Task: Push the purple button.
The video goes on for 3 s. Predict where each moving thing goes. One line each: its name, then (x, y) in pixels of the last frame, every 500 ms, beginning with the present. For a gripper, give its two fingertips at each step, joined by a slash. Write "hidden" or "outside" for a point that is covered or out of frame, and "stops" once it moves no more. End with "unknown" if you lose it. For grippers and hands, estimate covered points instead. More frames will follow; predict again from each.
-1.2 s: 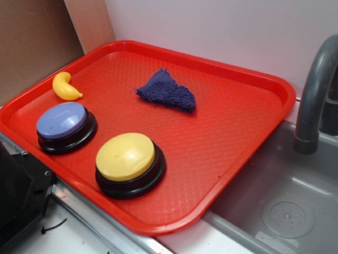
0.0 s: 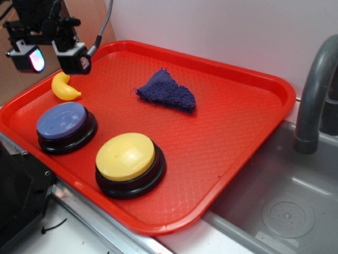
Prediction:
robot's right gripper: (43, 70)/(81, 71) (42, 98)/(80, 96) (55, 108)/(91, 105) (51, 105)/(88, 105) (43, 88)/(80, 89) (34, 76)/(73, 77) (26, 68)/(64, 69)

